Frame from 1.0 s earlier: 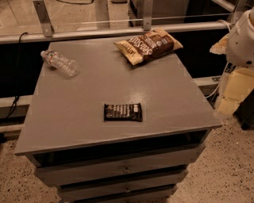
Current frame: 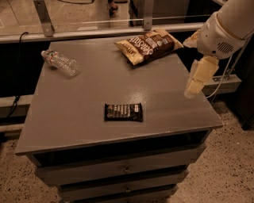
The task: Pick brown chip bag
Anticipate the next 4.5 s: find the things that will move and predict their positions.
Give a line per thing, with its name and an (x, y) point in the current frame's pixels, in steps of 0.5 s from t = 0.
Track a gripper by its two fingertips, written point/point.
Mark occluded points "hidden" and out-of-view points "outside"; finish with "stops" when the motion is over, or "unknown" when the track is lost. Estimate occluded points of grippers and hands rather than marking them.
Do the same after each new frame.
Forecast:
brown chip bag: (148, 46) (148, 46) (148, 46) (148, 46) (148, 46) (148, 45) (148, 43) (148, 42) (147, 42) (139, 29)
robot gripper: (189, 96)/(184, 44) (171, 84)/(171, 37) (154, 71)/(159, 31) (142, 63)/(151, 27) (141, 61)/(151, 27) (142, 55)/(147, 32) (144, 50)/(147, 37) (146, 46)/(147, 38) (147, 40)/(146, 34) (144, 24)/(141, 17)

